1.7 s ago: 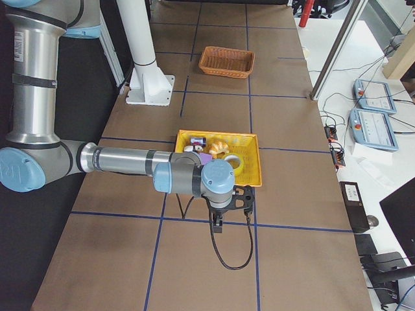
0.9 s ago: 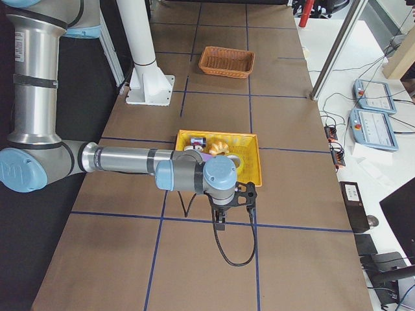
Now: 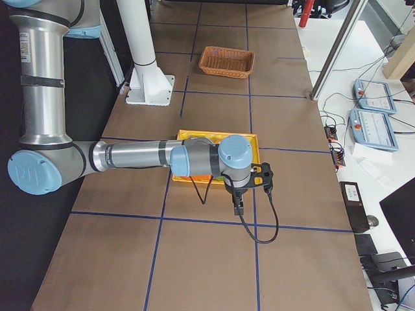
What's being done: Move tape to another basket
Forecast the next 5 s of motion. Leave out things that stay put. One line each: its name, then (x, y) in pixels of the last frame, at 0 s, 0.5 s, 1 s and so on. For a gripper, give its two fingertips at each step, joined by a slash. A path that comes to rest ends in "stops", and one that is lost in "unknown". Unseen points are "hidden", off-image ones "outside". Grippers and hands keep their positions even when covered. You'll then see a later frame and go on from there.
yellow tape roll: hidden hidden hidden (232, 165) (232, 165) (232, 165) (232, 165) (233, 163) (234, 160) (242, 142) (246, 119)
robot's right gripper: (236, 186)/(238, 210) (244, 155)/(247, 176) (240, 144)/(240, 162) (238, 153)/(238, 170) (235, 157)/(235, 174) (232, 161)/(233, 177) (231, 163)/(232, 178) (231, 167)/(231, 175) (233, 166)/(233, 169) (240, 151)/(240, 154) (246, 122)/(245, 126)

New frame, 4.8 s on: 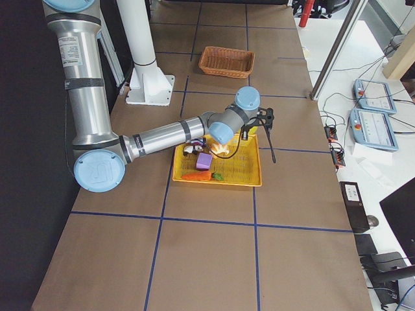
yellow tape roll: (247, 127) (244, 106) (241, 84) (234, 72) (221, 60) (207, 50) (198, 46) (194, 46) stops
robot's left gripper: outside (236, 3)/(235, 6) (234, 14)/(234, 14) (232, 16)/(233, 13) (227, 23)/(230, 14) (217, 33)/(222, 20) (205, 40)/(210, 26) (200, 41)/(206, 27) (198, 43)/(204, 29) (194, 44)/(200, 30) (193, 44)/(200, 30)
robot's right gripper: (245, 132)/(245, 136) (244, 108)/(243, 111) (240, 90)/(239, 94) (230, 77)/(229, 80) (219, 68)/(218, 71) (207, 56)/(206, 60) (196, 53)/(196, 56) (192, 53)/(192, 56) stops

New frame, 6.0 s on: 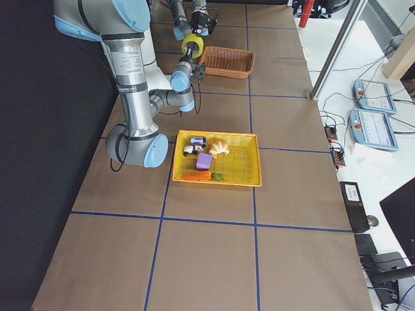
yellow tape roll: (193, 46) (193, 44) (194, 43) (198, 41) (207, 39) (216, 36) (223, 35) (225, 40) (224, 46) hidden hidden
robot's left gripper: (195, 42)/(198, 36) (196, 41)/(197, 38) (196, 40)/(197, 37) (201, 34)/(202, 31) (210, 30)/(211, 27) (222, 33)/(223, 31) (224, 39)/(224, 38) (226, 44)/(226, 45) (225, 56)/(224, 58) (228, 61)/(227, 63) (228, 61)/(227, 63)
robot's right gripper: (191, 52)/(190, 56) (192, 47)/(189, 62) (193, 47)/(189, 62) (193, 47)/(190, 63) (201, 49)/(198, 65) (221, 63)/(221, 80) (232, 82)/(233, 98) (235, 100)/(238, 113) (234, 106)/(239, 120) (234, 108)/(238, 124) (234, 109)/(238, 124)

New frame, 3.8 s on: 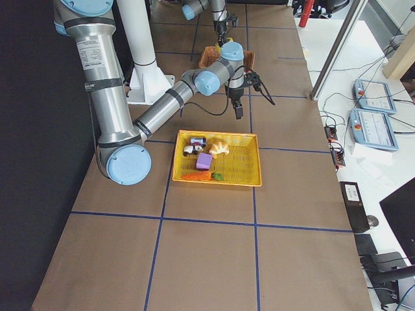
yellow tape roll: (224, 46) hidden hidden hidden hidden (232, 62) stops
robot's left gripper: (224, 51)/(224, 53) (227, 61)/(226, 63) (228, 61)/(227, 63) (228, 61)/(227, 63) (230, 54)/(224, 62) (237, 34)/(232, 42) (243, 12)/(239, 17) outside/(238, 4) outside outside outside
robot's right gripper: (234, 104)/(239, 118) (234, 108)/(238, 123) (234, 109)/(238, 124) (234, 109)/(238, 124) (235, 111)/(239, 126) (237, 128)/(244, 144) (238, 163)/(247, 182) (230, 185)/(238, 206) (229, 190)/(235, 212) (228, 198)/(230, 222) (233, 195)/(235, 219)

